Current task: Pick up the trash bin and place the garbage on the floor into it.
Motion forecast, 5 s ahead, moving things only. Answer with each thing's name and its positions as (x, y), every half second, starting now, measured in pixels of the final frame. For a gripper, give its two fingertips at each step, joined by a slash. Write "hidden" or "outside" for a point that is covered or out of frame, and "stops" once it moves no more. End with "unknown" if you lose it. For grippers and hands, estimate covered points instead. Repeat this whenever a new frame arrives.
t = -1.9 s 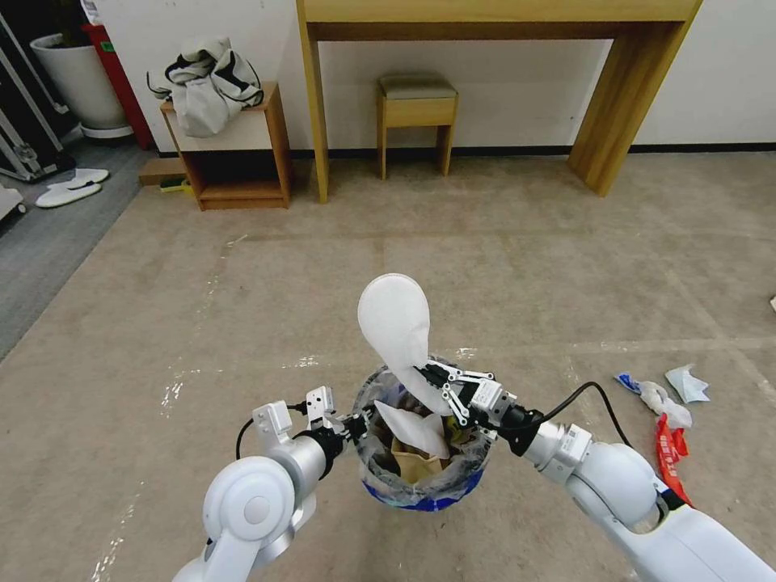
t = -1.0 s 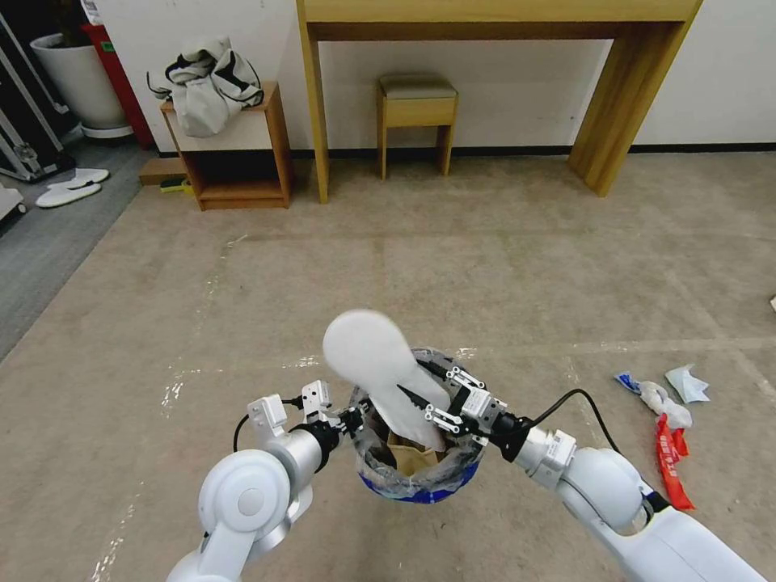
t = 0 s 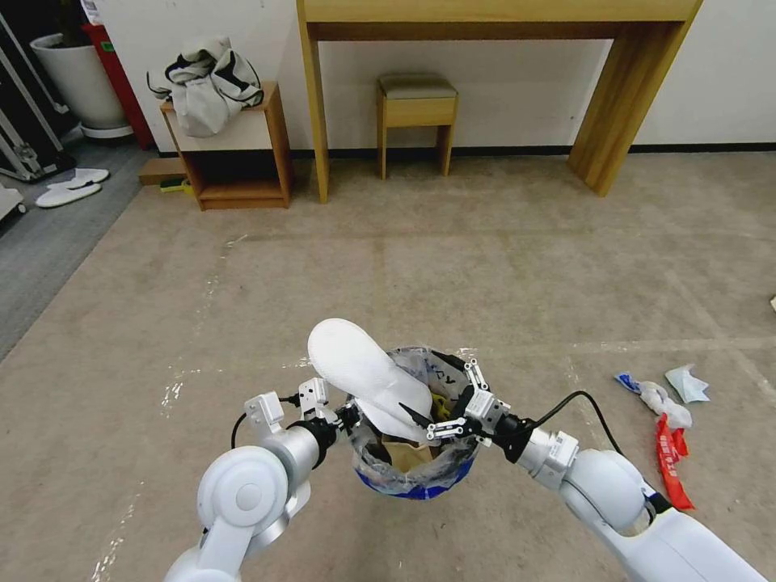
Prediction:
blue trash bin with plastic liner: (415, 422) (412, 426) (405, 429) (412, 423) (409, 417) (403, 414) (398, 418) (395, 422) stops
white slipper: (366, 369) (360, 373) (355, 376) (361, 371) (360, 367) (353, 365) (350, 371) (347, 374) stops
robot's left gripper: (366, 400)/(366, 400) (359, 405)/(360, 405) (353, 407)/(353, 407) (361, 402)/(362, 402) (359, 395)/(359, 395) (350, 394)/(351, 394) (349, 398)/(350, 398) (346, 401)/(346, 401) stops
robot's right gripper: (436, 353)/(403, 404) (461, 317)/(422, 369) (553, 297)/(503, 336) (643, 334)/(586, 357) (658, 353)/(607, 369) (683, 389)/(636, 400) (702, 402)/(652, 409) (721, 427)/(669, 429) (699, 450)/(649, 448) (692, 458)/(643, 452) (710, 478)/(658, 468)

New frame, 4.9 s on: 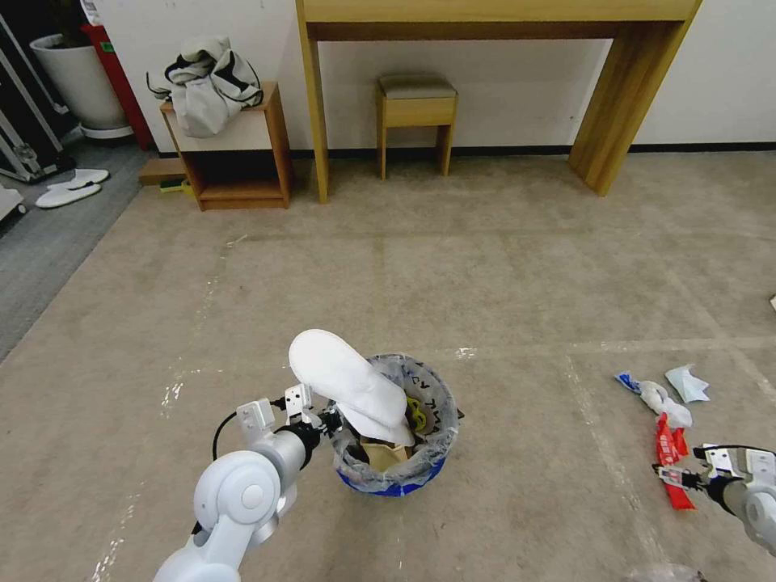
red plastic wrapper: (672, 461) (672, 461) (672, 461) (672, 461) (669, 462) (668, 462) (670, 463) (673, 464) (680, 466) (695, 443) (687, 386)
robot's right gripper: (707, 474)/(656, 465) (706, 478)/(655, 467) (696, 485)/(646, 471) (705, 500)/(655, 482) (702, 500)/(654, 483) (699, 502)/(651, 486) (698, 502)/(654, 487) (685, 499)/(662, 490) (681, 497)/(675, 495) (690, 483)/(690, 483) (683, 419)/(683, 419)

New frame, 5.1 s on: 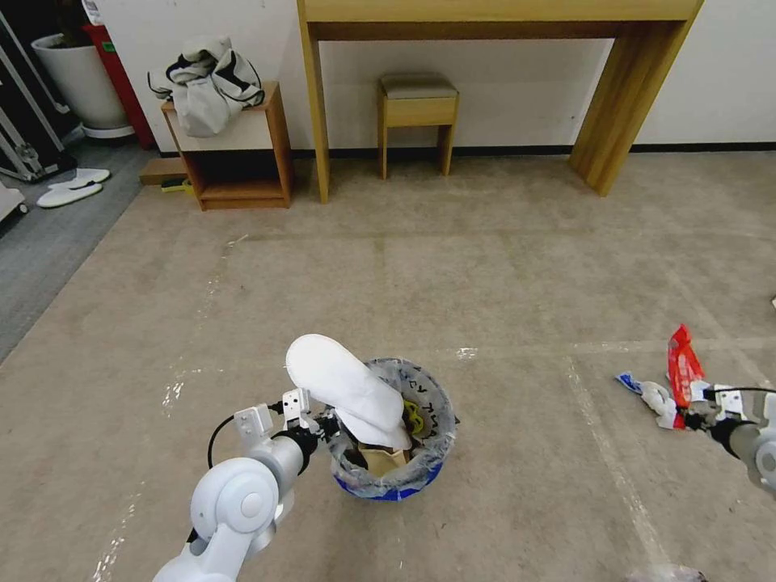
blue trash bin with plastic liner: (392, 428) (388, 428) (388, 427) (393, 421) (400, 425) (405, 426) stops
white slipper: (343, 381) (339, 380) (338, 380) (343, 374) (351, 376) (357, 377) stops
red plastic wrapper: (684, 373) (673, 310) (645, 256) (625, 239) (581, 225) (540, 243) (491, 276) (451, 307) (433, 334) (430, 361) (427, 388)
robot's left gripper: (343, 409)/(344, 408) (338, 407)/(339, 407) (338, 406)/(338, 405) (346, 400)/(347, 400) (349, 403)/(350, 403) (354, 404)/(355, 403) (355, 407)/(356, 407) (360, 406)/(361, 405) (366, 408)/(367, 408) (365, 406)/(366, 406) (362, 403)/(363, 402)
robot's right gripper: (683, 412)/(682, 412) (668, 344)/(668, 344) (633, 293)/(633, 293) (601, 280)/(601, 280) (558, 263)/(557, 263) (524, 280)/(524, 280) (468, 315)/(468, 315) (443, 342)/(442, 342) (428, 362)/(428, 362) (429, 374)/(429, 374) (449, 367)/(426, 394)

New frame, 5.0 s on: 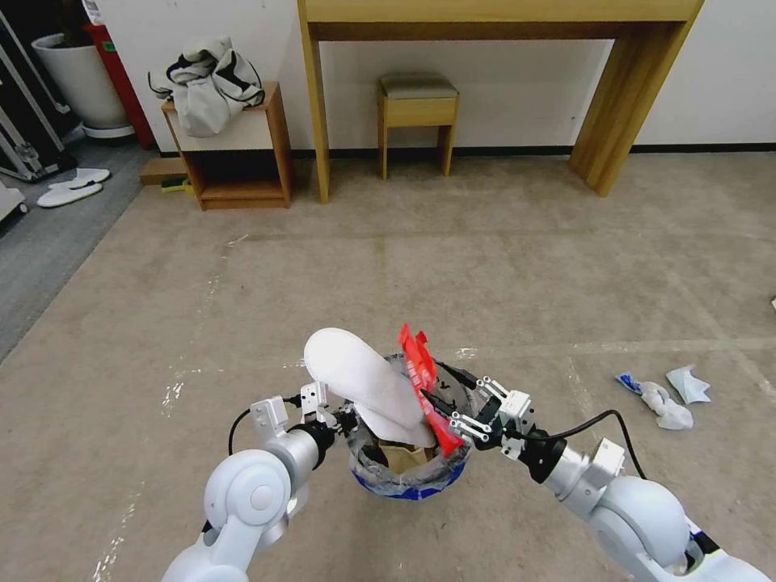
blue trash bin with plastic liner: (411, 426) (412, 423) (411, 426) (404, 426) (395, 422) (392, 418) stops
white slipper: (363, 377) (363, 376) (361, 378) (355, 380) (348, 376) (345, 373) stops
red plastic wrapper: (427, 388) (421, 388) (421, 390) (413, 392) (404, 388) (401, 384) stops
robot's left gripper: (362, 403)/(363, 402) (363, 401)/(364, 401) (361, 403)/(362, 403) (353, 404)/(354, 404) (344, 400)/(345, 399) stops
robot's right gripper: (449, 367)/(426, 394) (462, 366)/(425, 409) (475, 346)/(434, 389) (649, 308)/(591, 329) (696, 355)/(638, 363) (678, 372)/(625, 378) (672, 369)/(619, 376) (681, 370)/(627, 377) (683, 376)/(629, 383) (681, 377)/(627, 384) (676, 379)/(623, 387)

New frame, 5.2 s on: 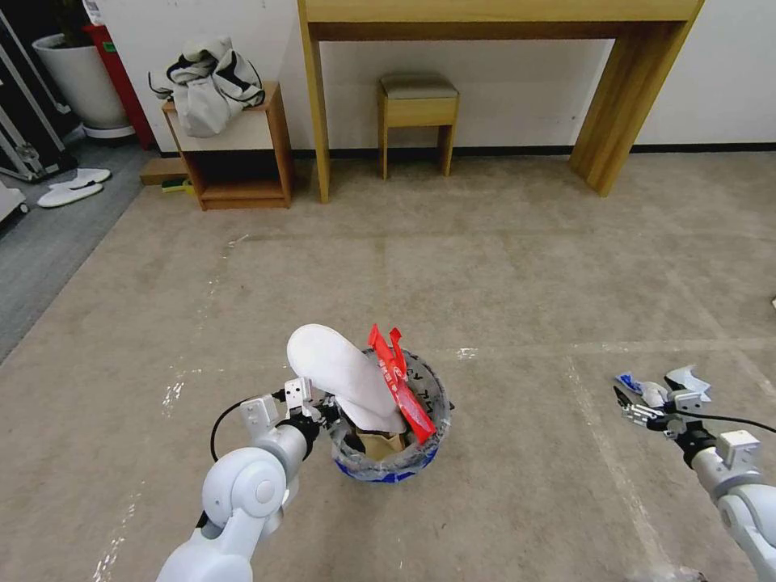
robot's right gripper: (672, 380)/(620, 388) (666, 382)/(616, 390) (669, 380)/(618, 387) (679, 385)/(627, 392) (693, 390)/(639, 396) (701, 392)/(645, 398) (700, 394)/(645, 400) (692, 394)/(638, 401) (703, 394)/(647, 402) (709, 397)/(653, 406) (708, 399)/(653, 409)

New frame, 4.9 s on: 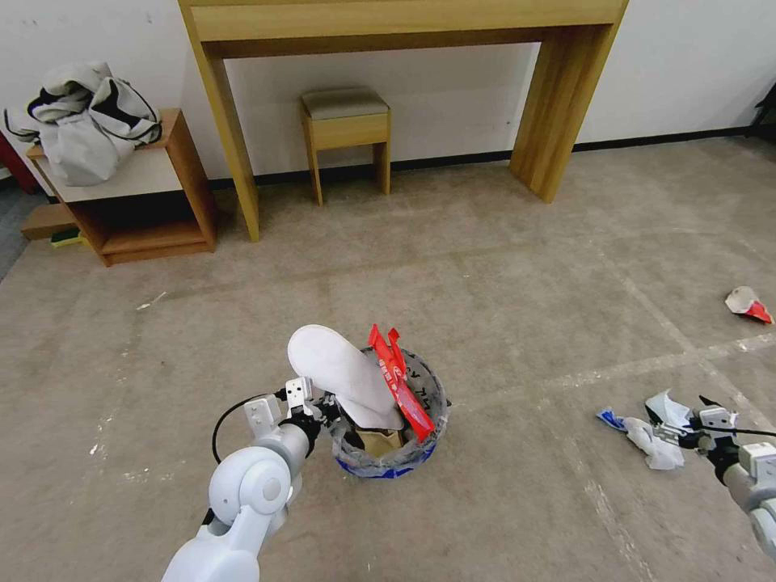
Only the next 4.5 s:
blue trash bin with plastic liner: (389, 412) (391, 405) (389, 401) (389, 400) (391, 399) (391, 398) (387, 394) (384, 393) (382, 395) (381, 399)
white slipper: (343, 369) (344, 362) (342, 357) (343, 356) (345, 356) (345, 356) (341, 353) (339, 352) (337, 354) (335, 358)
red plastic wrapper: (399, 381) (400, 373) (398, 369) (399, 368) (401, 368) (400, 367) (396, 365) stops
robot's left gripper: (339, 392)/(340, 392) (341, 385)/(342, 385) (340, 379)/(340, 379) (342, 380)/(343, 380) (342, 379)/(343, 378) (342, 379)/(343, 379) (338, 376)/(339, 375) (336, 374)/(337, 374) (336, 377)/(337, 376) (334, 381)/(335, 381)
robot's right gripper: (706, 399)/(651, 409) (716, 395)/(663, 410) (723, 389)/(674, 410) (684, 396)/(648, 424) (686, 420)/(654, 447) (681, 442)/(650, 468) (654, 416)/(625, 441) (663, 418)/(635, 444) (679, 423)/(647, 448) (674, 427)/(641, 450)

